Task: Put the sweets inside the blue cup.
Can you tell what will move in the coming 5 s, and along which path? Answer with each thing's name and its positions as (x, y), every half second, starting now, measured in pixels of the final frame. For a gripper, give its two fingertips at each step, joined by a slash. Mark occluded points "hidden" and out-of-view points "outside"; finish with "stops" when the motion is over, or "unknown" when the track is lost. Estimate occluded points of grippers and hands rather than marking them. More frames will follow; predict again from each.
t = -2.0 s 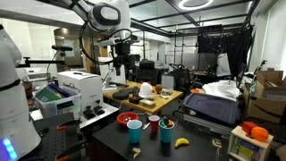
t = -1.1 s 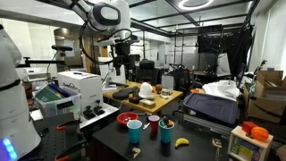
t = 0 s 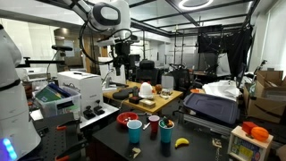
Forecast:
gripper: (129, 77)/(119, 76) (129, 77)/(119, 76) (129, 77)/(119, 76) (132, 77)/(122, 76) (135, 79)/(126, 78) (138, 84)/(130, 82) (142, 88)/(135, 85) (139, 95)/(133, 91) (135, 102)/(129, 98) (131, 108)/(125, 104) (129, 114)/(122, 109)

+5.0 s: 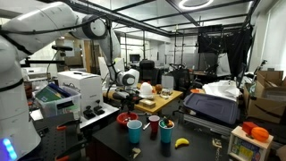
gripper: (129, 114)/(122, 109) (128, 116)/(120, 112) (129, 118)/(119, 114) (131, 119)/(121, 116) (131, 119)/(121, 117) (131, 120)/(120, 119) (130, 122)/(120, 120) (131, 121)/(121, 119) (133, 119)/(122, 117) (133, 120)/(123, 118) (129, 122)/(125, 121)

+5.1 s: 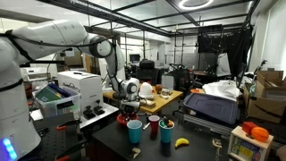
gripper: (129, 122)/(125, 122) (128, 122)/(127, 122) (128, 119)/(128, 119) (126, 114)/(125, 114) (128, 115)/(121, 114) (131, 115)/(121, 113) (129, 116)/(122, 115) (131, 117)/(124, 116) (133, 120)/(126, 119) (131, 122)/(125, 120) (130, 123)/(126, 122)

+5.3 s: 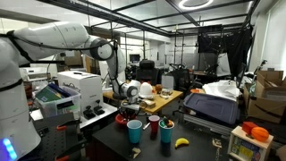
wrapped sweet: (126, 121) (126, 121) (124, 118) (122, 113) (125, 105) (127, 107) (129, 111) (131, 116) (134, 115) (134, 116) hidden
gripper: (129, 123)/(127, 123) (128, 123)/(127, 123) (124, 121)/(123, 120) (123, 114)/(122, 114) (126, 105)/(125, 105) (128, 105)/(127, 105) (130, 112)/(129, 111) (131, 117)/(130, 116) (134, 116)/(133, 116) (134, 117)/(133, 116) (137, 116)/(131, 113)

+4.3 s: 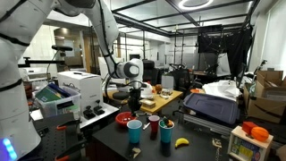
gripper: (134, 116)/(133, 116) (136, 117)/(132, 115) (138, 112)/(130, 109) (136, 104)/(128, 102) (134, 104)/(124, 103) (135, 106)/(125, 105) (136, 109)/(126, 108) (136, 112)/(126, 111) (134, 115)/(124, 113) (132, 117)/(122, 115) (131, 119)/(121, 117)

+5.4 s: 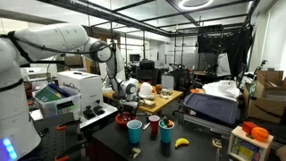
wrapped sweet: (129, 119) (129, 119) (129, 119) (128, 120) (127, 120) (127, 120) (125, 119) (122, 112) (122, 111) (124, 114) (127, 119)
gripper: (131, 120)/(121, 117) (131, 119)/(121, 117) (131, 120)/(121, 118) (130, 120)/(122, 119) (129, 121)/(126, 121) (129, 121)/(128, 121) (128, 120)/(127, 120) (123, 113)/(123, 113) (124, 111)/(124, 111) (125, 114)/(125, 114) (129, 119)/(129, 119)

